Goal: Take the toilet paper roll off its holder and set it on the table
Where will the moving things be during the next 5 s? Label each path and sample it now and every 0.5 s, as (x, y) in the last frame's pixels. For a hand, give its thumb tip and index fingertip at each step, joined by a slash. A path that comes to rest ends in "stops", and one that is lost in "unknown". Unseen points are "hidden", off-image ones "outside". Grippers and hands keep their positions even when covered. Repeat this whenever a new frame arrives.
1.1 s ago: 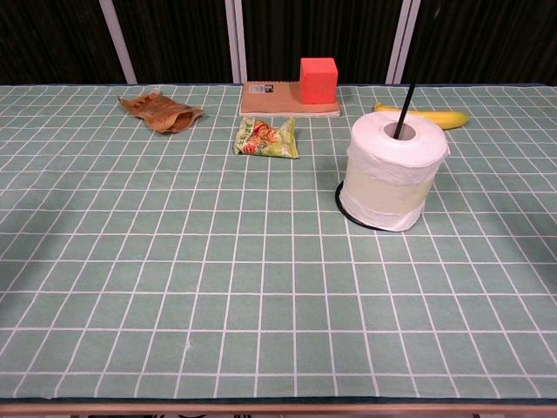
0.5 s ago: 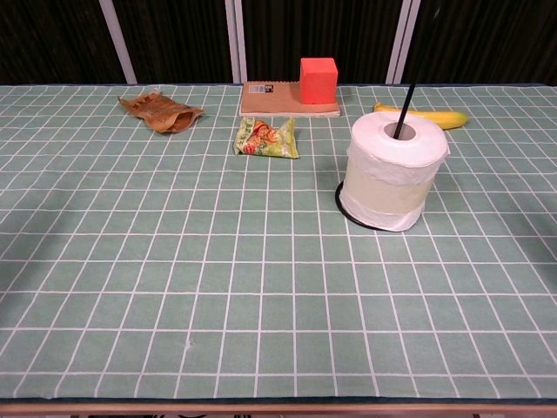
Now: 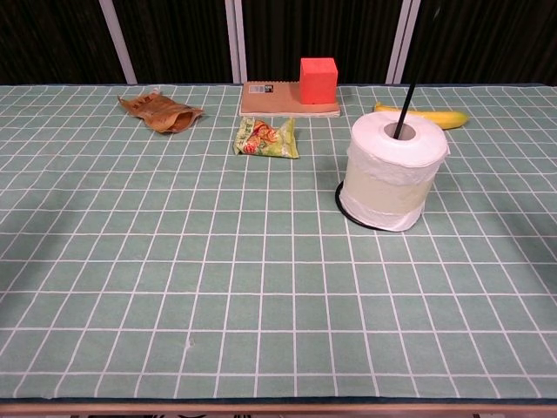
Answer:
white toilet paper roll: (393, 171) (393, 171) (392, 170) (389, 169) (382, 163) (380, 154) (400, 120) (437, 54) hidden hidden (541, 127)
black wire roll holder: (394, 142) (394, 142) (394, 142) (391, 140) (385, 134) (382, 129) (387, 129) (396, 127) (403, 124) stops
green checkered tablecloth: (278, 241) (278, 241) (278, 241) (278, 240) (278, 234) (278, 229) (278, 230) (278, 232) (278, 236) stops
black robot hand: outside outside (416, 200)/(432, 142) (380, 201)/(395, 147) (368, 188)/(381, 140) (368, 175)/(379, 129) (388, 142)/(401, 95) (424, 77)/(440, 31) outside outside outside

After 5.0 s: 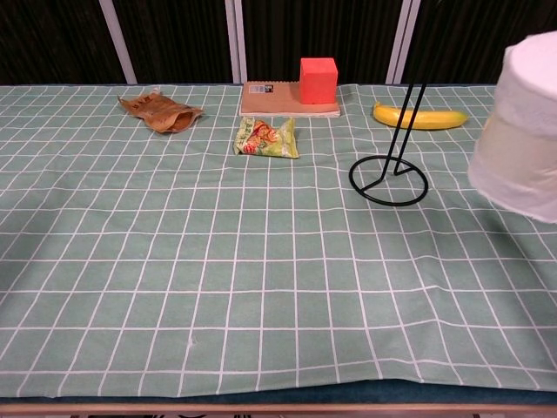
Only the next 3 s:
white toilet paper roll: (541, 127) (437, 190) (413, 210) (405, 227) (418, 232) stops
black robot hand: outside (433, 228)/(444, 154) (407, 243)/(416, 176) (411, 262)/(415, 192) (511, 183)/(501, 94) outside outside

